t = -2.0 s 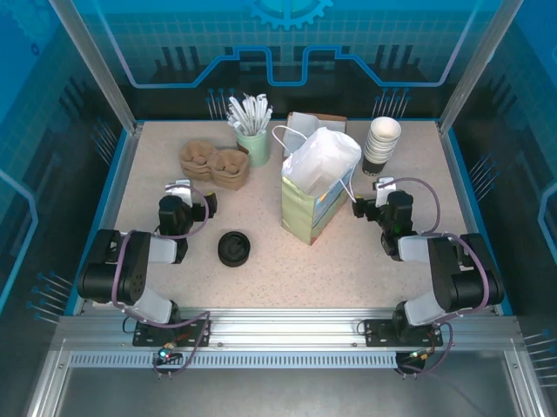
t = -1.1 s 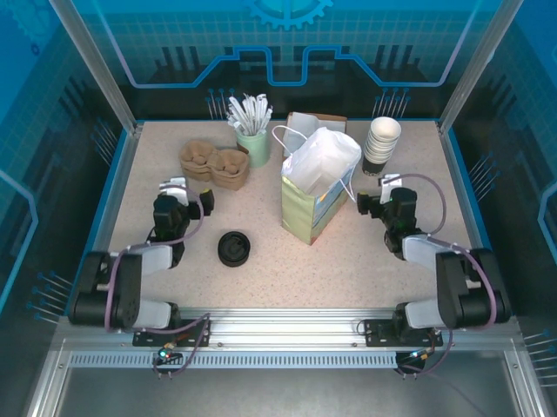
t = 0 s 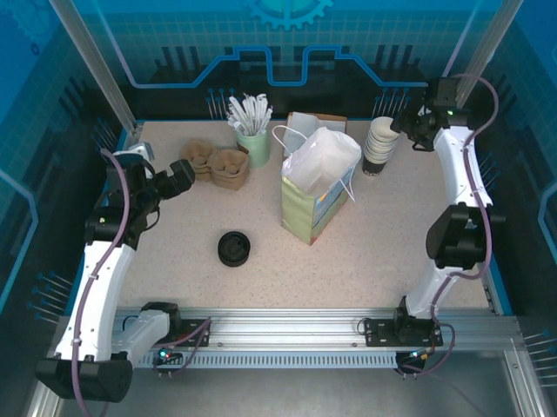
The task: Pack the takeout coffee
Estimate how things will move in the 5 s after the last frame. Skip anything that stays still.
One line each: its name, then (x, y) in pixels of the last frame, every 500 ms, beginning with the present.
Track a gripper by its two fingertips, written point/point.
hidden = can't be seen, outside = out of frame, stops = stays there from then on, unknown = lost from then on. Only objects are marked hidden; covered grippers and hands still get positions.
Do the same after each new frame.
green paper cup: (383, 136) (383, 136) (381, 135) (382, 133) (384, 123) (389, 115) (395, 145) (380, 216) (337, 248) (328, 242) (314, 240)
green and blue paper bag: (319, 185) (319, 185) (319, 185) (319, 185) (319, 185) (319, 185) (319, 185) (319, 185) (319, 185) (329, 170) (326, 169)
robot's left gripper: (154, 180)/(185, 168) (164, 185)/(194, 174) (168, 186)/(198, 176) (168, 184)/(198, 175) (169, 181)/(200, 172) (174, 174)/(206, 168) (205, 187)/(235, 191) (245, 216)/(272, 222) (279, 228)/(304, 232) (292, 219)/(317, 221) (289, 209)/(314, 208)
robot's right gripper: (398, 127)/(417, 137) (393, 128)/(403, 132) (392, 127)/(399, 130) (394, 130)/(398, 131) (397, 122)/(397, 122) (410, 101)/(410, 101) (421, 130)/(421, 130) (402, 210)/(402, 210) (355, 239)/(355, 239) (345, 235)/(345, 235) (333, 234)/(333, 234)

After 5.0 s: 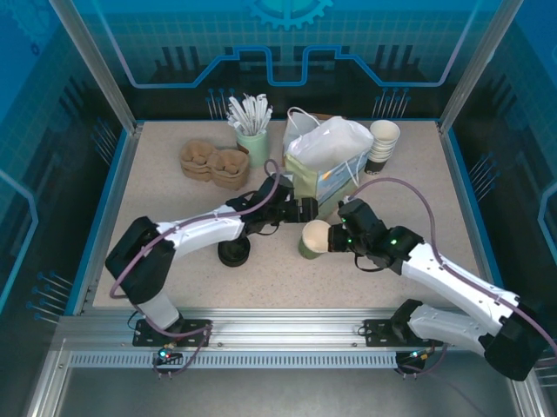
green paper cup: (314, 240) (298, 246) (293, 245) (288, 244) stops
black cup lid: (233, 248) (233, 248) (233, 248) (233, 248) (233, 248) (233, 248) (233, 248) (236, 246) (235, 241) (232, 237) (231, 229)
robot's left gripper: (289, 209)/(314, 208) (246, 208)/(273, 205) (210, 234)/(239, 229) (202, 242)/(231, 237) (203, 245)/(229, 241) (210, 248)/(227, 247) (216, 246)/(227, 245) (218, 245)/(225, 244) (218, 242)/(223, 242) (215, 237)/(220, 237) (215, 232)/(219, 232)
robot's right gripper: (332, 234)/(332, 234) (315, 238)/(315, 238) (303, 236)/(305, 236) (299, 237)/(303, 236) (294, 227)/(310, 225) (310, 215)/(326, 214) (317, 218)/(333, 217) (319, 218)/(335, 218) (321, 217)/(337, 217) (320, 218)/(335, 218) (317, 219)/(331, 219)

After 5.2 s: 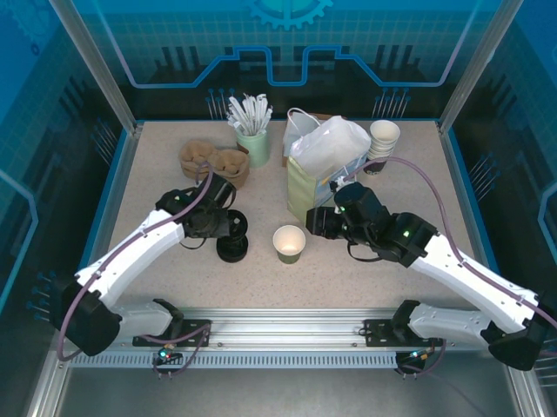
black cup lid: (231, 224) (245, 222) (259, 221) (262, 220) (264, 220) (277, 226) (299, 236) (320, 246) stops
robot's left gripper: (214, 228)/(218, 228) (233, 219)/(237, 219) (241, 221)/(246, 222) (242, 220)/(247, 221) (244, 219)/(251, 220) (242, 202)/(261, 210) (272, 221)/(281, 241) (296, 232)/(299, 257) (302, 235)/(303, 257) (303, 238)/(303, 259) (306, 242)/(306, 257)
robot's right gripper: (310, 217)/(324, 218) (277, 218)/(292, 216) (272, 219)/(288, 216) (268, 222)/(281, 220) (277, 218)/(279, 218) (289, 221)/(291, 220) (316, 230)/(317, 230) (334, 247)/(335, 247) stops

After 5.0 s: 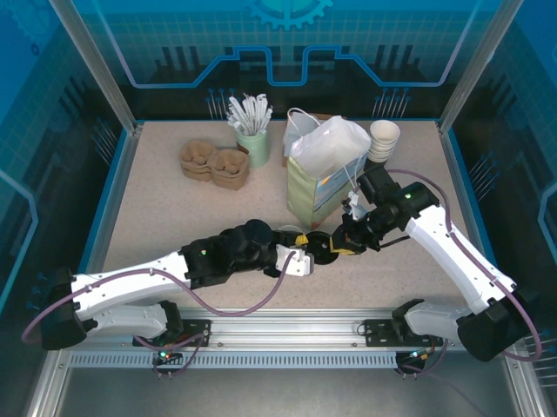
black cup lid: (319, 248) (320, 249) (320, 249) (313, 241) (302, 231) (291, 224) (282, 226) (286, 233) (287, 237) stops
robot's left gripper: (307, 242)/(306, 257) (307, 249)/(307, 255) (308, 251)/(308, 254) (301, 238)/(302, 240) (289, 228)/(290, 229) (279, 226)/(280, 227) (270, 228)/(271, 228) (274, 233)/(275, 233) (274, 237)/(275, 237) stops
robot's right gripper: (333, 250)/(334, 250) (333, 250)/(334, 250) (330, 246)/(338, 248) (335, 234)/(346, 238) (340, 229)/(350, 232) (328, 234)/(338, 236) (318, 233)/(330, 236) (312, 235)/(323, 238) (305, 236)/(317, 239) (302, 236)/(314, 239) (300, 237)/(312, 240)

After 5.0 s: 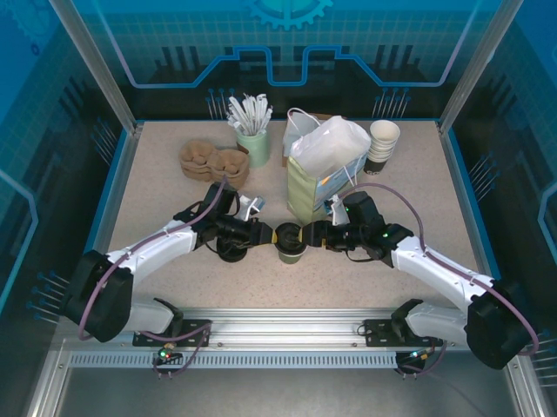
robot's left gripper: (273, 241)/(276, 240) (273, 242)/(277, 241) (273, 242)/(278, 241) (273, 244)/(278, 242) (268, 246)/(278, 243) (261, 237)/(278, 233) (267, 237)/(286, 234) (268, 242)/(284, 238) stops

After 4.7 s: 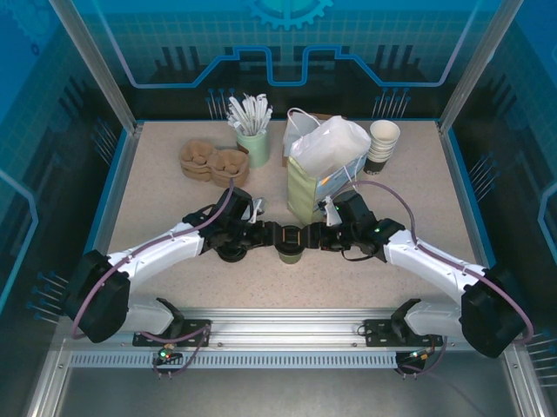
green paper cup: (291, 244) (291, 244) (291, 244) (291, 244) (291, 244) (291, 244) (291, 244) (290, 245) (284, 246) (276, 247) (275, 247)
black cup lid: (290, 241) (290, 241) (290, 241) (290, 241) (291, 241) (291, 241) (291, 241) (289, 241) (283, 242) (275, 242) (274, 242)
robot's left gripper: (268, 242)/(283, 239) (269, 242)/(283, 239) (269, 243)/(282, 240) (270, 243)/(283, 241) (271, 243)/(284, 241) (272, 243)/(283, 240) (269, 241)/(283, 237) (265, 236)/(280, 233) (250, 236)/(265, 231) (244, 235)/(260, 231) (242, 238)/(258, 233)
robot's right gripper: (300, 240)/(311, 241) (300, 239)/(311, 241) (300, 240)/(310, 241) (301, 239)/(311, 242) (301, 239)/(310, 241) (300, 239)/(309, 241) (299, 233)/(310, 235) (298, 236)/(308, 238) (291, 240)/(300, 242) (281, 237)/(291, 239) (280, 237)/(292, 239)

